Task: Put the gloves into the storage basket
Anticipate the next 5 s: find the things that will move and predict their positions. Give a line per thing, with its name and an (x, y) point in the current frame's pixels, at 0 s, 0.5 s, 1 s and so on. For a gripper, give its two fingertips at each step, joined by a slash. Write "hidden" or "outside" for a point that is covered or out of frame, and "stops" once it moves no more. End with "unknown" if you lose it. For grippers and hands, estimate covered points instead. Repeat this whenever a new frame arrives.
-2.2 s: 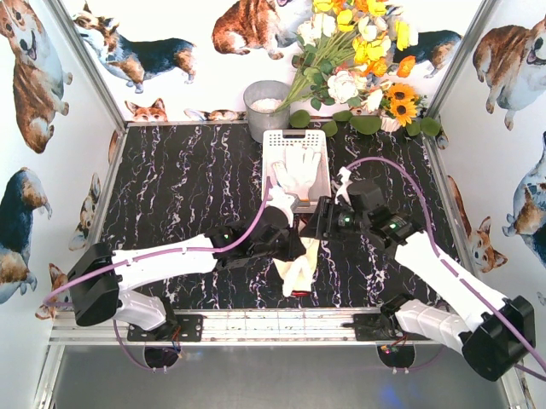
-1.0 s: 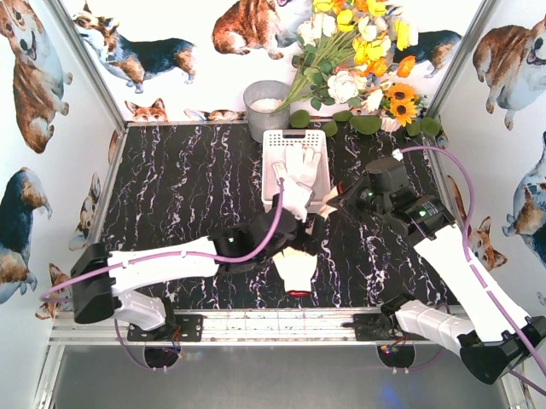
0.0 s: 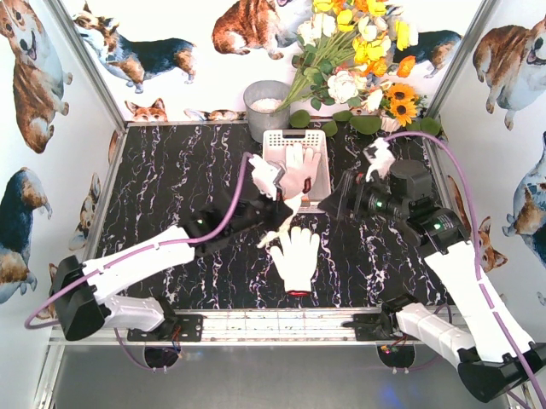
cream glove with red cuff: (286, 214) (285, 242) (292, 235) (305, 222) (309, 213) (300, 219) (295, 236) (292, 249) (293, 254) stops
robot's left gripper: (293, 211)/(293, 211) (296, 240)/(296, 240) (295, 240)/(298, 244) (240, 209)/(265, 213) (245, 236)/(265, 226) (252, 236)/(268, 222) (258, 243)/(272, 226) (272, 261)/(287, 242) (277, 255)/(291, 233) (284, 246)/(297, 226) (278, 248)/(287, 238)
robot's right gripper: (319, 205)/(339, 203) (309, 231)/(320, 206) (307, 228)/(307, 228) (321, 208)/(321, 207) (318, 200)/(318, 200) (308, 213)/(308, 213) (298, 235)/(298, 235) (298, 249)/(298, 249) (300, 252)/(300, 252) (301, 257)/(301, 257) (299, 261)/(299, 261)

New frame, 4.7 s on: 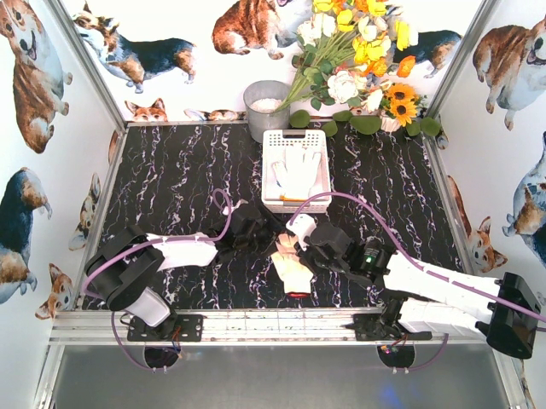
robot's left gripper: (283, 246)/(294, 229) (278, 248)/(284, 243) (275, 250)/(275, 250) (275, 250)/(275, 250) (275, 250)/(275, 250) (273, 251)/(274, 250) (275, 253)/(276, 252) (275, 254)/(275, 254) (274, 254)/(276, 253) (287, 249)/(289, 248) (291, 280)/(291, 280)
robot's right gripper: (301, 259)/(301, 259) (298, 264)/(298, 264) (294, 272)/(296, 269) (291, 276)/(302, 265) (303, 268)/(314, 267) (307, 286)/(314, 288) (306, 286)/(307, 286) (304, 286)/(304, 286) (302, 289)/(305, 290) (307, 266)/(309, 266) (308, 270)/(309, 271)

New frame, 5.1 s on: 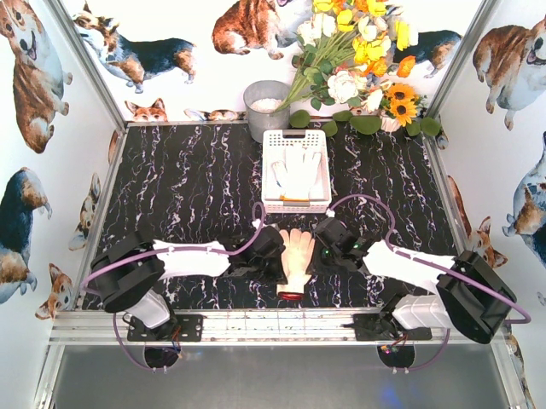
robot's left gripper: (287, 282)/(287, 282) (279, 281)/(287, 279) (272, 292)/(283, 287) (280, 292)/(288, 287) (284, 290)/(290, 286) (292, 287)/(292, 287) (293, 281)/(293, 281) (296, 278)/(296, 278) stops
robot's right gripper: (308, 271)/(309, 271) (303, 270)/(312, 272) (299, 287)/(308, 291) (299, 291)/(302, 293) (297, 292)/(300, 293) (298, 285)/(305, 288) (293, 269)/(308, 281) (287, 256)/(300, 272) (289, 251)/(299, 265) (290, 249)/(297, 259) (290, 253)/(290, 253)

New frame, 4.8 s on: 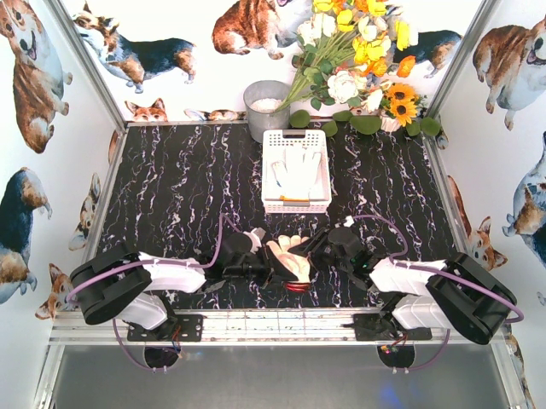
cream glove with red cuff: (292, 260) (289, 251) (288, 205) (289, 170) (295, 161) (296, 157) (297, 164) (298, 169) stops
cream glove with red cuff: (293, 262) (290, 254) (288, 207) (290, 173) (296, 164) (297, 160) (297, 167) (298, 172) stops
robot's left gripper: (298, 280)/(298, 280) (295, 276)/(295, 276) (295, 238)/(295, 238) (294, 189)/(294, 189) (296, 178)/(296, 178) (295, 170)/(295, 170) (295, 183)/(295, 183) (297, 188)/(297, 188) (296, 192)/(298, 192) (286, 184)/(298, 180) (265, 180)/(281, 175)
robot's right gripper: (290, 250)/(294, 256) (287, 244)/(288, 245) (284, 201)/(284, 202) (290, 161)/(290, 161) (292, 153)/(292, 153) (292, 148)/(293, 148) (296, 161)/(296, 161) (301, 166)/(301, 166) (303, 168)/(303, 168) (307, 169)/(307, 169) (306, 157)/(317, 157)

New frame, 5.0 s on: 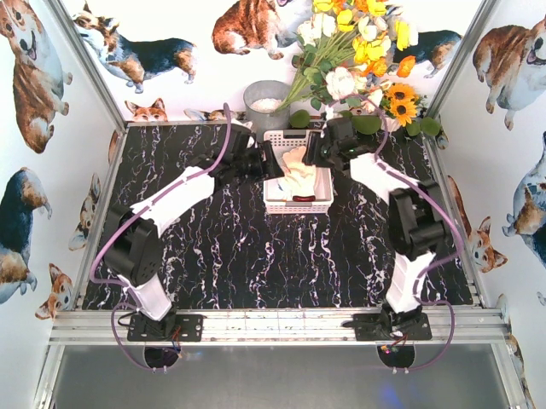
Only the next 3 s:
robot's left gripper: (266, 178)/(282, 174) (249, 186)/(266, 181) (240, 190)/(257, 185) (236, 191)/(253, 185) (224, 183)/(250, 177) (148, 207)/(175, 193) (146, 223)/(174, 215)
robot's right gripper: (305, 159)/(315, 160) (304, 163)/(309, 162) (301, 187)/(302, 187) (291, 193)/(292, 193) (285, 182)/(301, 180) (358, 188)/(385, 195) (366, 214)/(393, 218)

